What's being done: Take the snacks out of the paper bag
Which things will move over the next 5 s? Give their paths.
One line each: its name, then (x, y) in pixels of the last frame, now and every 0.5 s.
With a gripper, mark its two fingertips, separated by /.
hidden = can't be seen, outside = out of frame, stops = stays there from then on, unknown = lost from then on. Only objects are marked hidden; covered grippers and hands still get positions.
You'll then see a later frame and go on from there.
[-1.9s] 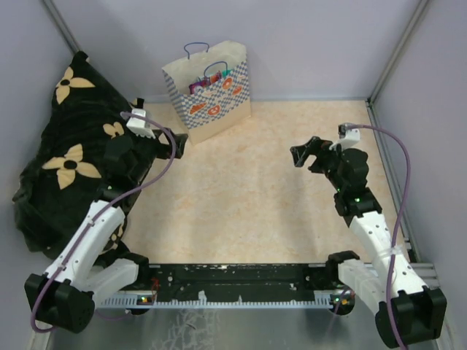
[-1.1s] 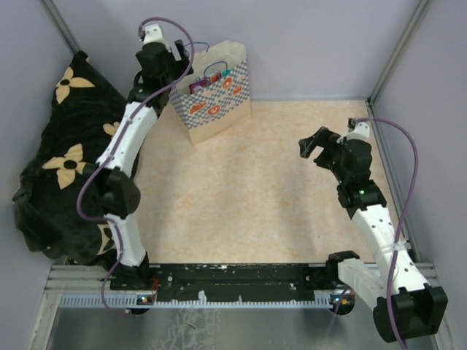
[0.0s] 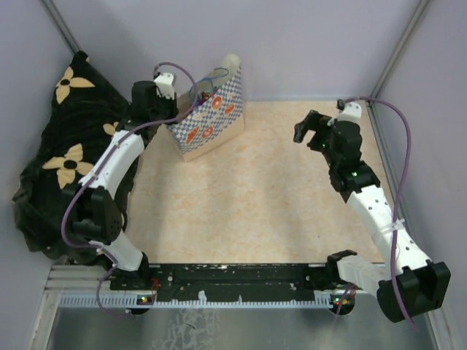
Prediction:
checkered paper bag: (209, 112) (217, 137) (218, 136) (217, 134) (217, 132) (216, 130) (224, 134) (225, 152) (226, 150) (227, 126) (228, 128)
teal candy packet: hidden (233, 131) (238, 131) (236, 129) (235, 127) (234, 125) (243, 131) (241, 175) (247, 202) (249, 181) (251, 178)
purple candy packet: (204, 108) (212, 140) (210, 137) (210, 135) (210, 133) (210, 131) (221, 139) (226, 165) (228, 163) (228, 141) (229, 141)
orange snack packet: (208, 100) (224, 127) (230, 126) (230, 124) (230, 122) (231, 120) (245, 139) hidden hidden (250, 141) (251, 139)
robot's left gripper: (179, 111)/(179, 111) (186, 126)/(186, 127) (174, 110)/(193, 120) (162, 103)/(185, 109) (170, 116)/(181, 118) (175, 104)/(175, 104) (182, 110)/(182, 110) (182, 167)/(199, 170) (197, 173)/(197, 173) (198, 149)/(211, 151) (196, 158)/(218, 162)
robot's right gripper: (297, 125)/(322, 132) (265, 103)/(292, 105) (263, 109)/(290, 111) (258, 101)/(280, 101) (263, 105)/(269, 104) (261, 91)/(262, 91) (269, 103)/(269, 103) (266, 174)/(285, 171) (274, 175)/(277, 174) (260, 145)/(280, 143) (268, 164)/(291, 161)

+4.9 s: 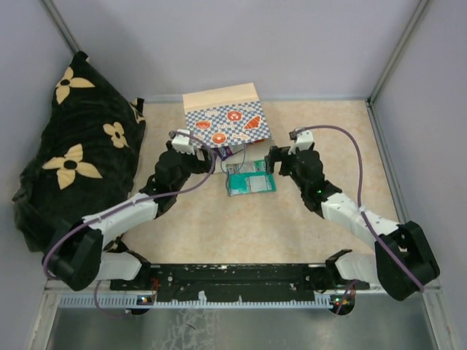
teal candy packet: (251, 178) (251, 177) (247, 177) (245, 179) (272, 175) (296, 171) (325, 158) (335, 159) (337, 160) (338, 160) (333, 157)
robot's left gripper: (194, 151)/(217, 154) (200, 195)/(219, 199) (202, 198)/(220, 202) (202, 197)/(220, 202) (203, 196)/(221, 201) (207, 195)/(224, 200) (204, 198)/(221, 202) (204, 199)/(222, 203) (207, 203)/(224, 207) (209, 207)/(226, 212) (210, 207)/(226, 212)
robot's right gripper: (267, 156)/(291, 153) (261, 178)/(276, 178) (258, 170)/(267, 172) (267, 179)/(268, 179) (286, 167)/(286, 167) (316, 158)/(316, 158) (344, 138)/(344, 138) (350, 129)/(353, 144) (369, 166)/(376, 187) (364, 165)/(369, 179) (356, 160)/(359, 170)

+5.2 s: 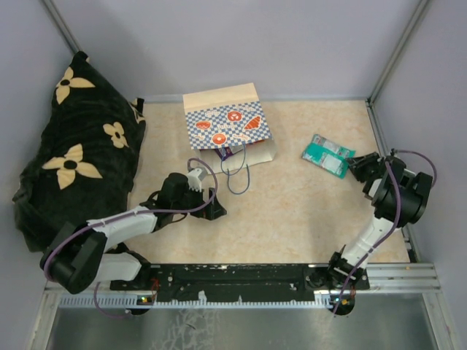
teal candy packet: (328, 155) (330, 154) (335, 149) (325, 136) (323, 133) (324, 132) (330, 128) (334, 126) stops
robot's left gripper: (210, 207)/(226, 212) (211, 200)/(228, 205) (212, 199)/(229, 203) (208, 200)/(226, 205) (208, 201)/(226, 206) (207, 201)/(225, 206) (208, 200)/(226, 205) (201, 191)/(221, 194) (191, 184)/(213, 185) (185, 181)/(207, 181) (165, 179)/(189, 178)
robot's right gripper: (347, 160)/(349, 164) (350, 160)/(350, 160) (352, 136)/(352, 137) (337, 105)/(344, 126) (315, 126)/(334, 136) (314, 141)/(336, 144) (332, 139)/(355, 134) (324, 132)/(347, 133) (323, 146)/(345, 151) (328, 135)/(348, 142) (322, 127)/(342, 132)

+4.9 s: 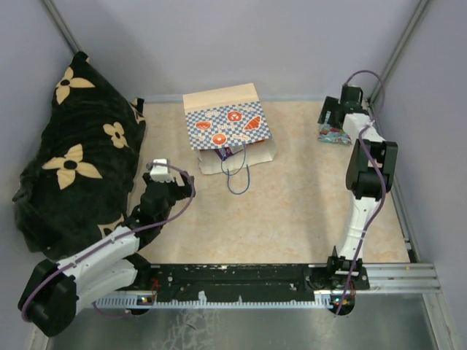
teal candy packet: (335, 127) (337, 132) (338, 133) (338, 132) (340, 125) (344, 120) stops
robot's left gripper: (168, 177)/(192, 176) (140, 175)/(165, 171) (140, 172)/(164, 170) (140, 168)/(163, 166) stops
robot's right gripper: (322, 122)/(342, 127) (326, 143)/(346, 152) (327, 140)/(347, 150) (333, 144)/(353, 154) (336, 140)/(359, 145) (339, 133)/(362, 134) (339, 135)/(362, 137) (343, 144)/(367, 146) (295, 134)/(315, 144) (263, 163)/(272, 175) (250, 151)/(253, 163)

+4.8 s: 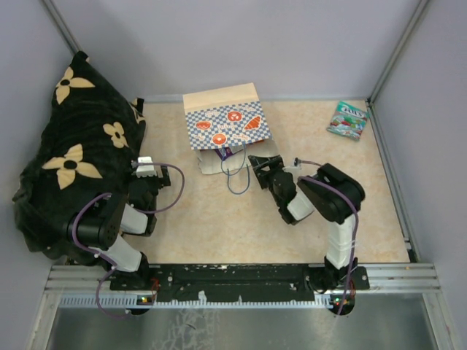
checkered paper bag: (228, 128) (228, 128) (227, 128) (227, 128) (227, 128) (220, 119) (215, 113) stops
purple candy packet: (229, 141) (229, 141) (228, 141) (233, 152) (244, 181) (235, 171) (227, 162) (227, 163) (240, 176) (292, 180) (319, 177)
teal candy packet: hidden hidden hidden (252, 142) (257, 155) (240, 144) (230, 135) (234, 135) stops
orange snack packet: (251, 139) hidden hidden (259, 150) (263, 161) hidden hidden (248, 146) stops
robot's right gripper: (250, 156)/(255, 167) (246, 140)/(248, 153) (240, 138)/(242, 147) (242, 147)/(242, 148) (257, 175)/(258, 175) (255, 178)/(255, 178) (233, 159)/(246, 160) (234, 173)/(241, 174) (249, 187)/(249, 187) (312, 178)/(312, 178) (317, 186)/(317, 186)

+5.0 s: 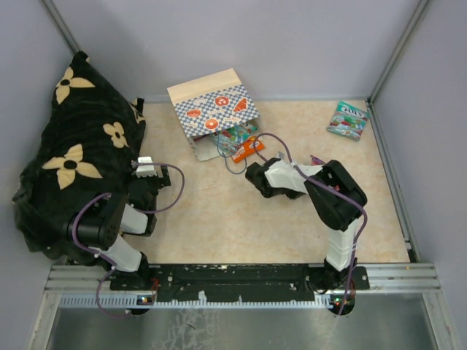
purple candy packet: (321, 176) (313, 174) (311, 178) (312, 181) (308, 167) (301, 161) (296, 159) stops
robot's right gripper: (314, 187)/(315, 187) (307, 186)/(307, 186) (279, 187)/(300, 174) (293, 163)/(313, 167) (294, 170)/(314, 175) (281, 165)/(302, 156) (299, 159)/(307, 178) (300, 172)/(303, 187) (292, 171)/(292, 171) (304, 154)/(305, 154) (299, 185)/(309, 201)

